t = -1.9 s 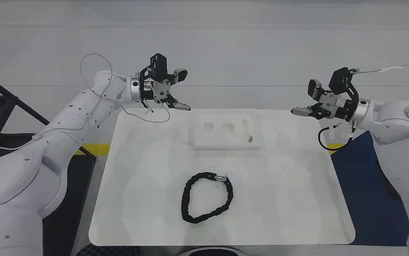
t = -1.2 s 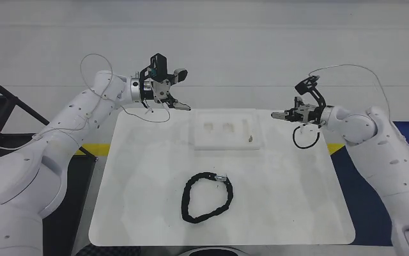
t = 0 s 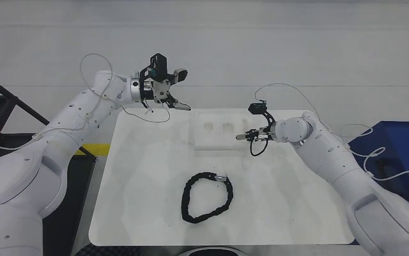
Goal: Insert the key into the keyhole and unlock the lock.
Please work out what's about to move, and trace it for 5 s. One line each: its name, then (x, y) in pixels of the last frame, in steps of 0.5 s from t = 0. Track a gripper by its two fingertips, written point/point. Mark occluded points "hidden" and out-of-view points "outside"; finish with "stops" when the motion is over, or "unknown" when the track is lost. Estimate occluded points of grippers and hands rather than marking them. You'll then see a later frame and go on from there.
small metal key: (251, 139) hidden hidden hidden hidden (251, 132) (247, 127) (256, 119) (276, 114) (281, 112) (281, 112)
left gripper: (187, 72)/(190, 109) (187, 72)/(190, 109) (187, 72)/(190, 109) (187, 72)/(190, 109) (187, 72)/(190, 109) (187, 72)/(190, 109) (187, 72)/(190, 109) (187, 72)/(190, 109) (187, 72)/(190, 109) (190, 75)/(194, 112) (205, 108)/(206, 144)
right gripper: (236, 138)/(249, 134) (235, 142)/(248, 137) (236, 144)/(249, 138) (242, 142)/(253, 136) (246, 140)/(251, 137) (249, 136)/(251, 134) (248, 127)/(250, 126) (257, 120)/(260, 118) (278, 115)/(280, 113) (283, 114)/(286, 112) (283, 114)/(286, 112)

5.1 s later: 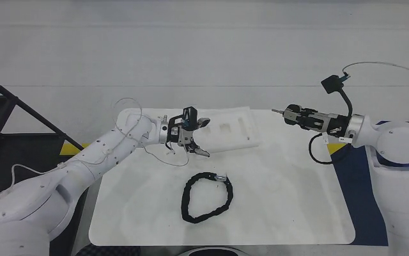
small metal key: (281, 112) (281, 112) (281, 112) (281, 112) (281, 112) (281, 112) (281, 112) (281, 112) (277, 122) (276, 131) (274, 134)
black chain lock: (207, 197) (207, 197) (207, 197) (207, 197) (207, 197) (207, 197) (206, 197) (206, 191) (218, 167) (231, 160) (240, 160)
left gripper: (210, 120)/(210, 156) (215, 148)/(210, 182) (215, 150)/(208, 184) (218, 156)/(212, 188) (223, 165)/(216, 194) (222, 173)/(219, 186) (222, 173)/(220, 180) (224, 161)/(222, 168) (227, 145)/(226, 153) (240, 138)/(238, 147) (248, 139)/(247, 148)
right gripper: (283, 114)/(286, 112) (283, 114)/(286, 112) (283, 114)/(286, 112) (283, 114)/(286, 112) (283, 114)/(286, 112) (283, 114)/(286, 112) (283, 114)/(286, 112) (283, 114)/(286, 112) (279, 124)/(281, 122) (279, 132)/(281, 130) (277, 135)/(280, 133)

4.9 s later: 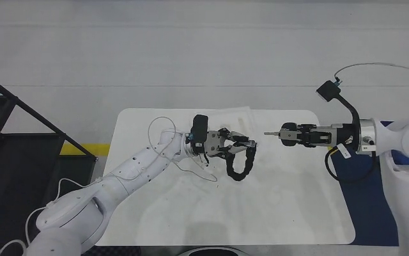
small metal key: (275, 134) (272, 135) (270, 147) (270, 147) (270, 147) (271, 147) (271, 146) (271, 147) (271, 150) (270, 154) (267, 157)
black chain lock: (241, 159) (238, 161) (241, 149) (242, 152) (244, 154) (244, 154) (244, 154) (244, 155) (242, 157) (239, 159) (239, 160)
right gripper: (278, 134)/(281, 132) (275, 136)/(278, 134) (272, 147)/(274, 145) (271, 148)/(274, 146) (271, 148)/(274, 146) (272, 148)/(274, 146) (272, 148)/(275, 145) (272, 149)/(275, 147) (272, 152)/(274, 150) (272, 156)/(274, 153) (269, 159)/(272, 156)

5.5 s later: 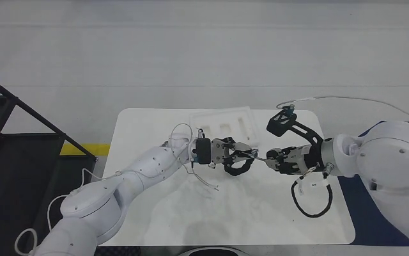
small metal key: (264, 160) (264, 159) (264, 159) (264, 158) (262, 156) (260, 155) stops
black chain lock: (240, 161) (240, 162) (241, 164) (241, 165) (239, 165) (235, 166) (232, 166) (230, 165) (231, 167) (231, 168) (233, 169)
left gripper: (251, 148)/(250, 157) (251, 148)/(251, 158) (252, 149)/(252, 159) (253, 149)/(252, 159) (251, 149)/(250, 158) (248, 149)/(247, 158) (245, 149)/(244, 157) (243, 147)/(242, 155) (244, 148)/(243, 156) stops
right gripper: (266, 163)/(268, 159) (265, 162)/(267, 158) (264, 161)/(266, 158) (262, 159)/(265, 156) (261, 163)/(266, 147) (260, 168)/(267, 137) (260, 174)/(268, 127) (264, 174)/(267, 128) (258, 166)/(258, 143) (255, 157)/(255, 151) (254, 154)/(254, 150)

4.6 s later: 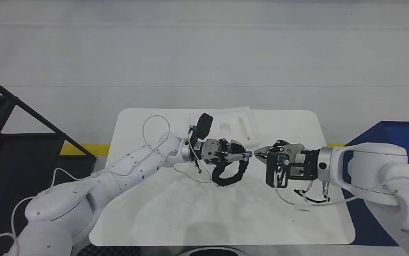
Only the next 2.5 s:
small metal key: (258, 154) (258, 153) (252, 156) (237, 166) (230, 170) (230, 168)
black chain lock: (231, 168) (234, 171) (233, 178) (224, 180) stops
left gripper: (245, 150)/(243, 157) (246, 151)/(244, 159) (240, 155)/(239, 162) (227, 155)/(226, 168) (218, 132)/(218, 157) (205, 92)/(208, 126)
right gripper: (255, 156)/(254, 152) (254, 153)/(255, 150) (257, 156)/(262, 145) (262, 165)/(277, 131) (267, 154)/(283, 117) (278, 124)/(294, 91)

